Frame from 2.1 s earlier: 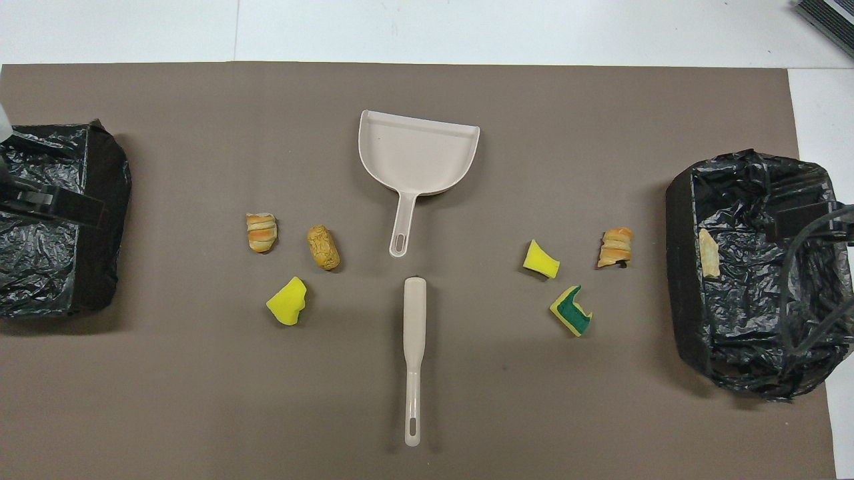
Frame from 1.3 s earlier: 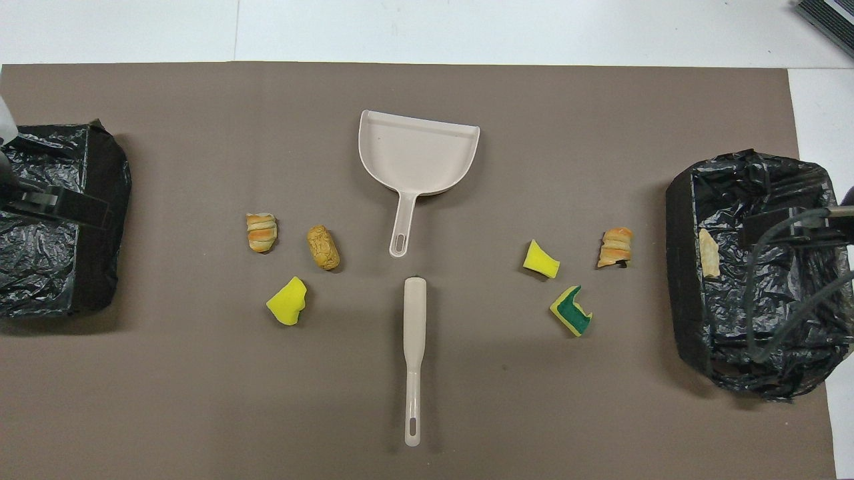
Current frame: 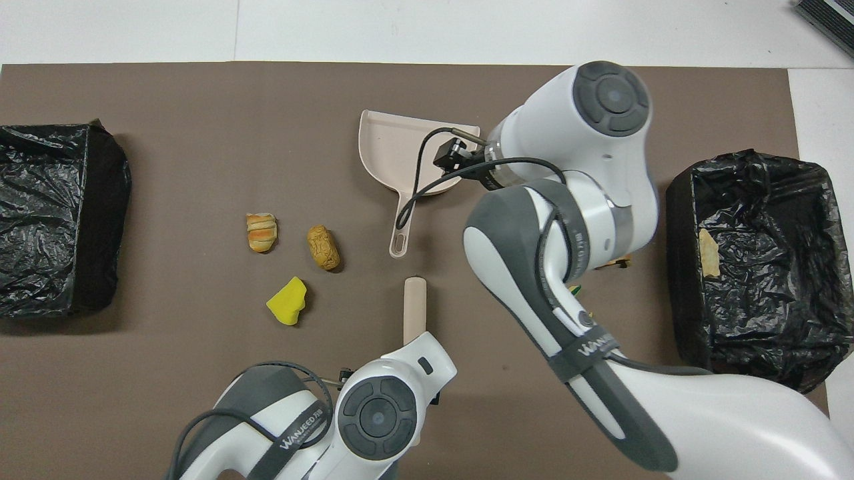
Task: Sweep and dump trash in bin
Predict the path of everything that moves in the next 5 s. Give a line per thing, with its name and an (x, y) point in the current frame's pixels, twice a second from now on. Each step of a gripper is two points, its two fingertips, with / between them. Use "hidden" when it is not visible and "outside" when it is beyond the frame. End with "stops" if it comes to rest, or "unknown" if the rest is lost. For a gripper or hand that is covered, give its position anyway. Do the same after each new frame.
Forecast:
beige dustpan: (418, 175) (418, 175) (418, 175) (424, 165) (437, 146) (457, 148) (445, 194) (429, 237) (431, 250) (430, 262) (425, 267)
beige hand brush: (414, 360) (414, 360) (404, 362) (354, 342) (264, 300) (214, 246) (212, 251) (219, 272) (221, 293) (222, 310) (240, 308)
striped bread roll: (262, 232) (262, 232) (262, 232) (262, 232) (262, 232) (262, 232) (268, 237) (276, 245) (284, 254) (290, 260) (293, 260)
robot's left gripper: (417, 382)/(364, 374) (424, 387)/(377, 381) (412, 385)/(398, 382) (355, 383)/(340, 380) (259, 334)/(244, 330) (212, 270)/(198, 268) (200, 264)/(187, 258) (212, 299)/(200, 292) (232, 320)/(219, 316) (223, 344)/(208, 345) (249, 331)/(235, 336)
robot's right gripper: (497, 195)/(448, 172) (431, 218)/(385, 199) (422, 225)/(382, 210) (410, 220)/(394, 214) (436, 196)/(418, 194) (521, 196)/(506, 206) (528, 226)/(521, 242) (493, 246)/(489, 263) (491, 248)/(490, 265) (490, 253)/(489, 270) (481, 260)/(480, 277)

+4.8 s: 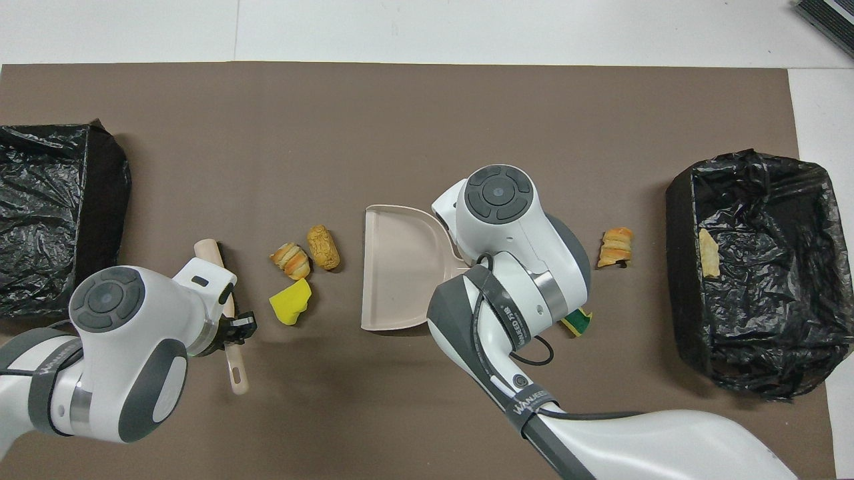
beige dustpan: (426, 268) (424, 265) (424, 265) (424, 266) (424, 275) (417, 306) (417, 310) (419, 308) (419, 308) (421, 306) (423, 296)
beige hand brush: (222, 316) (279, 293) (339, 305) (368, 314) (335, 316) (276, 347) (281, 355) (321, 359) (350, 360) (371, 366) (356, 357)
striped bread roll: (290, 260) (301, 260) (367, 272) (402, 285) (403, 298) (398, 326) (398, 329) (402, 328) (406, 327) (414, 327) (417, 323)
brown nugget: (323, 247) (323, 247) (373, 237) (398, 238) (396, 247) (387, 276) (387, 279) (388, 278) (392, 275) (397, 273) (403, 264)
yellow sponge chunk: (291, 301) (299, 299) hidden hidden hidden (322, 317) (322, 317) (350, 316) (373, 311) (394, 309) (398, 301)
robot's left gripper: (237, 337)/(223, 342) (292, 313)/(279, 316) (357, 332)/(344, 332) (374, 338)/(360, 339) (351, 335)/(336, 336) (287, 370)/(272, 373) (286, 377)/(271, 381) (330, 383)/(316, 385) (357, 379)/(343, 381) (389, 389)/(375, 390) (362, 384)/(347, 386)
robot's right gripper: (482, 259)/(481, 276) (481, 260)/(479, 277) (481, 260)/(479, 277) (481, 260)/(479, 277) (483, 263)/(484, 280) (474, 285)/(477, 302) stops

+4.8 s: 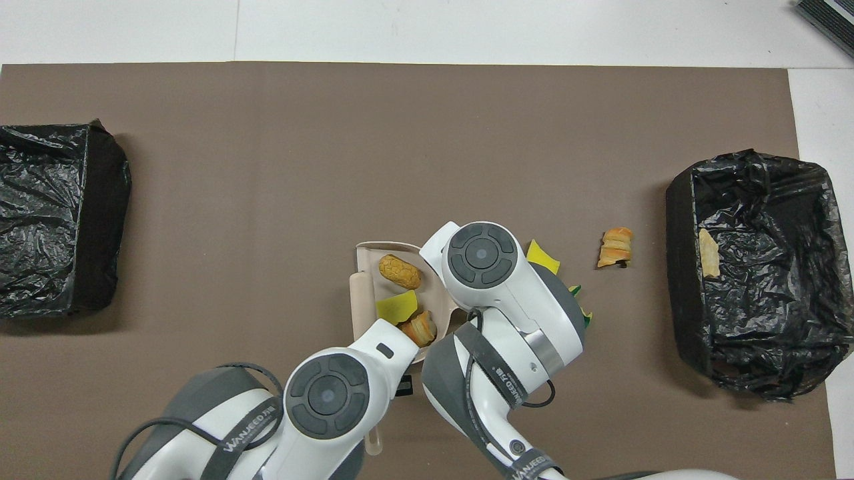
beige dustpan: (422, 304) (426, 278) (475, 222) (612, 192) (738, 219) (836, 247) (817, 257) (842, 248) (824, 196) (688, 131) (529, 137)
beige hand brush: (367, 363) (332, 346) (331, 347) (365, 387) (386, 409) (403, 427) (415, 425) stops
striped bread roll: (418, 328) (416, 311) (464, 263) (593, 238) (719, 260) (810, 283) (746, 300) (743, 301) (749, 302) hidden (750, 303)
brown nugget: (399, 272) (411, 249) (473, 194) (609, 162) (729, 186) (809, 212) (732, 237) (731, 237) (731, 242) hidden (731, 243)
yellow sponge chunk: (396, 308) (401, 286) (456, 232) (588, 202) (711, 226) (801, 252) (741, 268) (743, 269) (750, 273) hidden (751, 273)
robot's left gripper: (379, 388)/(364, 390) (342, 371)/(326, 373) (342, 372)/(326, 374) (373, 414)/(359, 414) (399, 449)/(385, 449) (410, 459)/(395, 458) (421, 454)/(407, 455) (426, 451)/(398, 452) (417, 411)/(364, 410) (328, 315)/(269, 311) (213, 249)/(148, 241)
robot's right gripper: (478, 288)/(478, 306) (488, 278)/(487, 295) (548, 242)/(543, 260) (708, 219)/(702, 237) outside outside outside outside outside (807, 165)/(790, 185) (559, 193)/(540, 199)

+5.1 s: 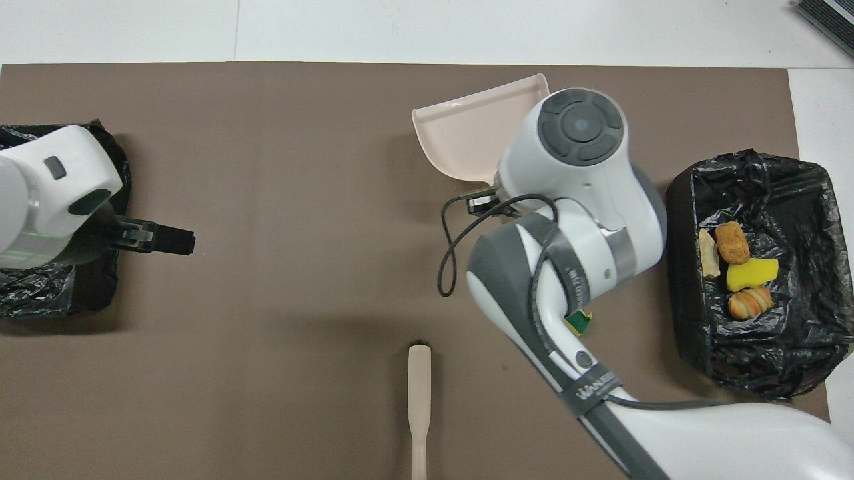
beige dustpan: (487, 145) (421, 184) (417, 203) (416, 207) (416, 207) (416, 207) (416, 207) (416, 207) (416, 207) (419, 197) (413, 197)
beige hand brush: (419, 427) (419, 427) (419, 427) (419, 427) (419, 427) (419, 427) (426, 428) (451, 431) (510, 428) (633, 356) (662, 304)
robot's left gripper: (189, 243)/(123, 234) (136, 229)/(65, 218) (123, 222)/(51, 204) (125, 224)/(53, 206) (150, 226)/(79, 205) (330, 256)/(272, 240) (407, 264)/(354, 257) (424, 259)/(376, 254) (420, 253)/(389, 248) (412, 251)/(396, 248) (371, 252)/(357, 240)
robot's right gripper: (515, 205)/(496, 209) (412, 239)/(395, 237) (417, 255)/(394, 252) (429, 285)/(376, 278) (432, 421)/(377, 416) (448, 462)/(397, 460) (438, 461)/(404, 459) (434, 465)/(420, 464) (509, 470)/(493, 469) (643, 390)/(627, 391) (682, 326)/(667, 329)

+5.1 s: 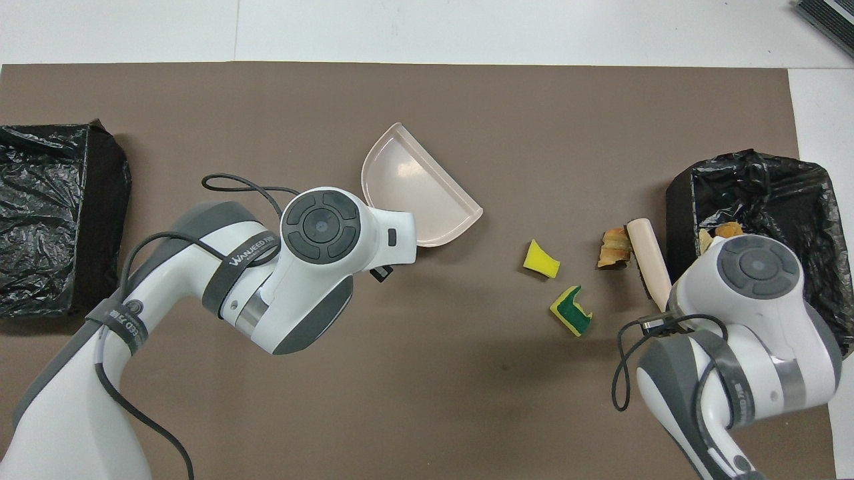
beige dustpan: (412, 197) (407, 226) (409, 246) (410, 266) (406, 279) (406, 281) (405, 283) (405, 283) (405, 278) stops
beige hand brush: (664, 299) (619, 308) (560, 326) (596, 345) (569, 357) (505, 341) (477, 328) (521, 298) (540, 260) (507, 267) (487, 288)
small yellow sponge wedge: (540, 260) (531, 259) (502, 255) (486, 255) (484, 255) (467, 235) (462, 224) (462, 227) (462, 228) (442, 236) (416, 245)
striped croissant piece: (615, 248) (589, 253) (520, 265) (508, 264) (507, 264) (484, 252) (457, 249) (450, 258) (444, 259) (434, 263) (423, 275)
green and yellow sponge piece: (571, 311) (562, 314) (537, 323) (535, 326) (528, 327) (468, 320) (412, 296) (412, 296) (411, 291) (409, 295) (406, 306)
robot's left gripper: (365, 252)/(353, 240) (345, 264)/(339, 248) (340, 284)/(335, 268) (338, 293)/(334, 276) (333, 294)/(332, 277) stops
robot's right gripper: (679, 323)/(664, 327) (639, 330)/(626, 332) (558, 345)/(546, 348) (610, 369)/(595, 369) (583, 390)/(569, 389) (514, 368)/(501, 367) (456, 360)/(443, 358) (526, 348)/(513, 353) (566, 273)/(555, 282) (516, 293)/(505, 300) (501, 308)/(489, 314)

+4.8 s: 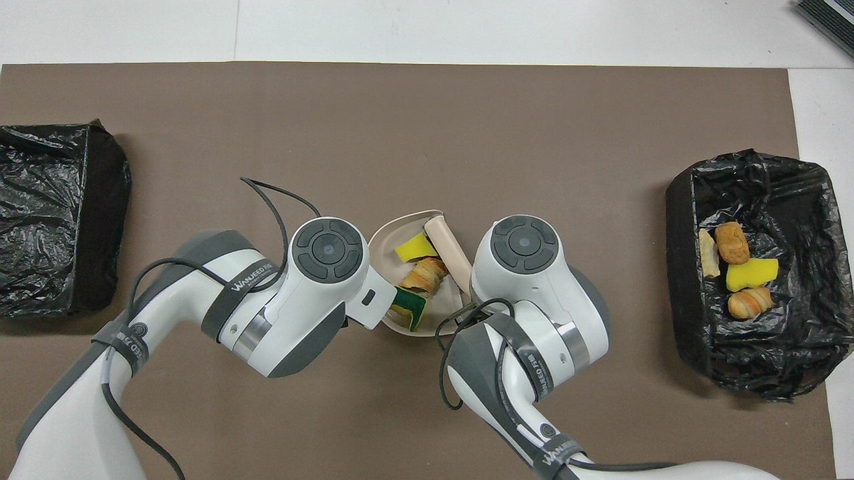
beige dustpan: (406, 275) (406, 273) (368, 249) (268, 228) (142, 208) (40, 205) hidden hidden (2, 209) hidden hidden
beige hand brush: (472, 285) (518, 293) (505, 325) (453, 356) (428, 374) stops
small yellow sponge wedge: (415, 247) (418, 243) (384, 216) (294, 195) (171, 173) (49, 176) hidden hidden (48, 177) (43, 181) (34, 187)
striped croissant piece: (423, 276) (423, 273) (390, 248) (300, 230) (181, 213) (55, 206) hidden hidden (16, 211) (29, 217) (28, 224)
green and yellow sponge piece: (406, 307) (406, 305) (370, 282) (279, 266) (159, 252) hidden hidden hidden (4, 241) (19, 250) (43, 264)
robot's left gripper: (333, 298)/(330, 282) (331, 297)/(328, 281) (299, 278)/(295, 260) (183, 254)/(180, 235) (41, 242)/(37, 221) outside outside outside outside outside outside
robot's right gripper: (490, 309)/(479, 315) (538, 317)/(524, 321) (529, 351)/(514, 351) (459, 382)/(445, 382) (434, 408)/(420, 409) (433, 402)/(419, 403) (440, 397)/(409, 398) (476, 341)/(426, 341) (559, 274)/(510, 271) (696, 237)/(638, 233) (829, 251)/(756, 242)

